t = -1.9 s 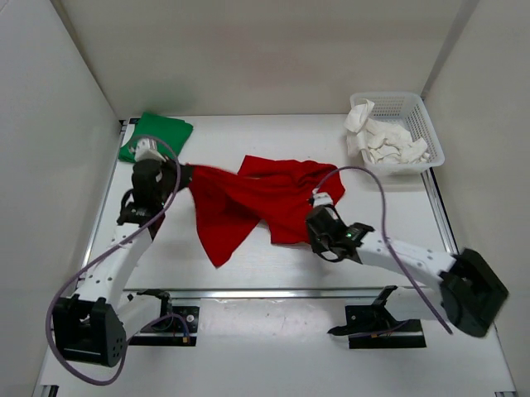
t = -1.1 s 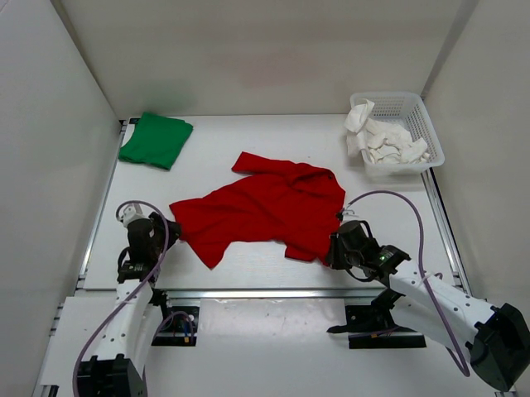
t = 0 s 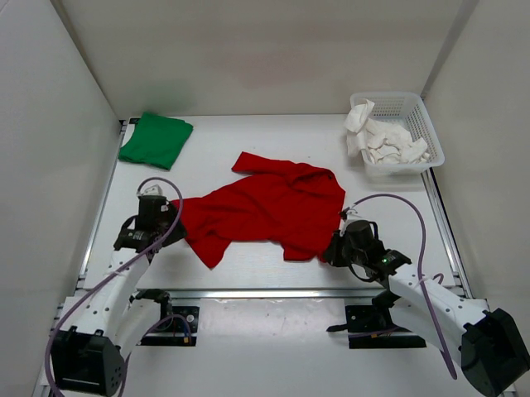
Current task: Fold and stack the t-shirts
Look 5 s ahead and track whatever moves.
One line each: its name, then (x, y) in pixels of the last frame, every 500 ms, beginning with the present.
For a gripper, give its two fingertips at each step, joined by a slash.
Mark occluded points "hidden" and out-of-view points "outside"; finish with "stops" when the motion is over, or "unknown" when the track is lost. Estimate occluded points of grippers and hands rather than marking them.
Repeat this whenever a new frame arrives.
red t-shirt: (267, 210) (267, 210) (267, 210) (267, 210) (267, 210) (267, 210) (267, 210) (267, 210) (266, 209) (265, 209) (254, 205)
robot's left gripper: (173, 235)/(184, 230) (181, 246)/(185, 242) (184, 239)/(184, 232) (180, 228)/(179, 221) (177, 232)/(177, 225) (181, 243)/(181, 235) (181, 232)/(180, 226) (183, 242)/(182, 236) (179, 246)/(180, 239) (187, 240)/(187, 239) (156, 196)/(156, 196)
robot's right gripper: (323, 255)/(325, 255) (320, 258)/(322, 257) (318, 259)/(320, 258) (319, 261)/(321, 261) (318, 260)/(320, 260) (318, 261)/(320, 261) (318, 260)/(320, 260) (319, 259)/(321, 259) (315, 246)/(317, 245) (311, 247)/(313, 246) (329, 233)/(331, 233)

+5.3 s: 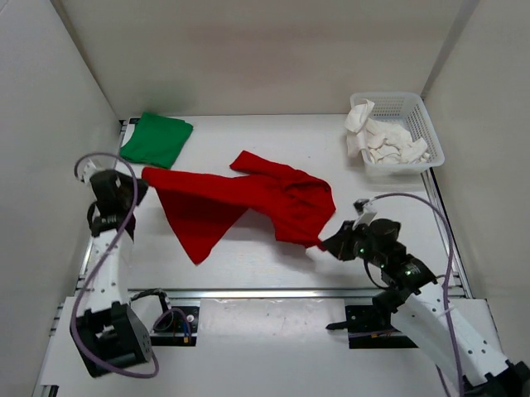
red t-shirt: (247, 203) (261, 215) (262, 214) (258, 187) stops
robot's left gripper: (142, 184)/(144, 181) (149, 220)/(154, 212) (182, 216)/(187, 212) (183, 184)/(187, 180) (243, 206)/(256, 194) (242, 197)/(254, 187) (242, 200)/(243, 187) (201, 178)/(207, 174) (157, 214)/(164, 207) (152, 213)/(159, 206) (154, 200)/(158, 195)
robot's right gripper: (321, 245)/(323, 244) (324, 246)/(337, 249) (329, 219)/(331, 220) (323, 165)/(345, 176) (262, 200)/(291, 201) (276, 181)/(302, 193) (270, 174)/(295, 186) (290, 190)/(315, 191) (297, 220)/(316, 216) (298, 228)/(307, 225) (298, 227)/(308, 224)

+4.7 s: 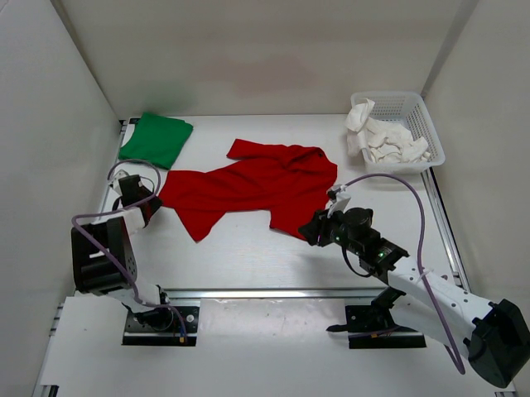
red t-shirt: (257, 187) (257, 187) (257, 187) (257, 187) (257, 187) (257, 187) (258, 187) (258, 187) (258, 187) (264, 181) (276, 167)
robot's left gripper: (153, 206)/(158, 201) (154, 200)/(158, 196) (154, 200)/(158, 196) (156, 199)/(161, 195) (159, 198)/(159, 198) (158, 199)/(158, 199) (169, 195)/(169, 195) (173, 197)/(173, 197) (171, 193)/(171, 193) (177, 189)/(177, 189) (144, 106)/(144, 106)
robot's right gripper: (298, 228)/(306, 225) (299, 225)/(308, 223) (307, 217)/(316, 215) (309, 215)/(317, 213) (310, 214)/(317, 213) (314, 235)/(329, 234) (320, 240)/(333, 242) (312, 238)/(320, 240) (311, 237)/(317, 238) (329, 234)/(331, 235) (399, 114)/(403, 114)

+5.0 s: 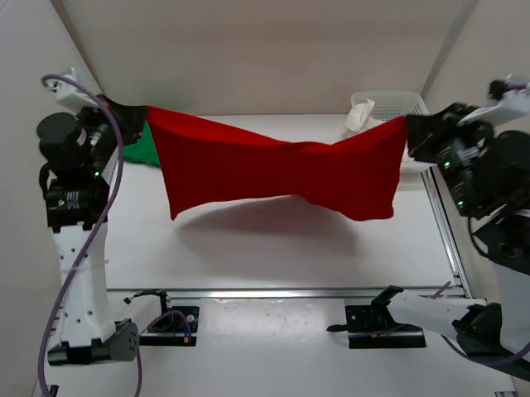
red t-shirt: (276, 167) (272, 183) (261, 219) (267, 132) (264, 103) (254, 174) (271, 178) (273, 188) (270, 142) (270, 75) (258, 157)
robot's left gripper: (144, 106)/(144, 106) (141, 103)/(141, 103) (179, 160)/(179, 160) (156, 54)/(156, 54) (154, 106)/(154, 106) (162, 199)/(162, 199) (150, 117)/(150, 117) (141, 95)/(141, 95) (166, 92)/(166, 92) (133, 63)/(133, 63) (156, 181)/(156, 181)
robot's right gripper: (399, 113)/(403, 114) (343, 69)/(348, 68) (329, 138)/(331, 138) (365, 14)/(369, 14) (361, 86)/(364, 86) (345, 209)/(348, 209) (387, 123)/(390, 123) (367, 56)/(370, 55) (364, 53)/(367, 53) (397, 31)/(400, 31) (360, 185)/(363, 185)

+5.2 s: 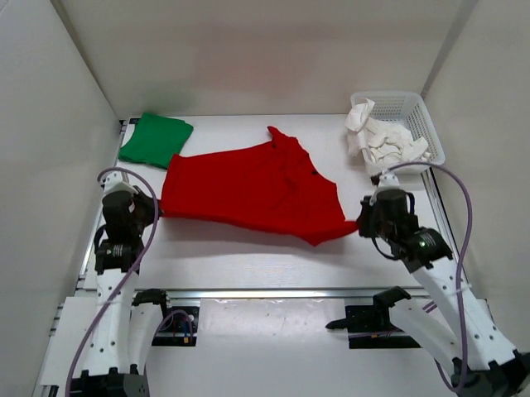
red t-shirt: (253, 189) (249, 202) (245, 198) (244, 194) stops
robot's left gripper: (156, 200)/(156, 200) (163, 218)/(163, 218) (163, 230)/(163, 230) (160, 219)/(160, 219) (159, 208)/(159, 208) (148, 213)/(153, 204) (159, 244)/(165, 234) (166, 237)/(166, 235) (164, 236)/(164, 236) (161, 235)/(161, 235) (155, 240)/(161, 229)
robot's right gripper: (357, 220)/(360, 220) (349, 253)/(351, 253) (328, 183)/(330, 183) (323, 172)/(325, 172) (325, 167)/(327, 167) (320, 159)/(331, 161) (331, 215)/(340, 218) (334, 213)/(345, 221) (330, 209)/(340, 216) (336, 213)/(337, 214) (337, 208)/(339, 210)

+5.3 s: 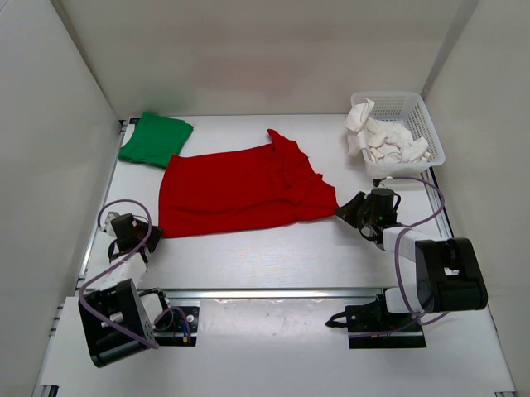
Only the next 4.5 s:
red t-shirt: (243, 190) (251, 182) (258, 174) (261, 183) (264, 193) (276, 150) (267, 160) (265, 170) (266, 184) (267, 196)
robot's left gripper: (157, 235)/(160, 229) (159, 231)/(159, 231) (149, 157)/(149, 157) (128, 101)/(128, 101) (170, 142)/(170, 142) (165, 81)/(165, 81) (176, 155)/(176, 155) (175, 202)/(175, 202) (169, 233)/(171, 231) (179, 219)/(188, 213)
robot's right gripper: (336, 210)/(337, 211) (335, 212)/(337, 214) (349, 176)/(351, 177) (392, 93)/(396, 93) (350, 120)/(352, 120) (386, 49)/(388, 49) (348, 147)/(350, 147) (352, 211)/(354, 212) (360, 238)/(361, 239) (353, 219)/(354, 220)

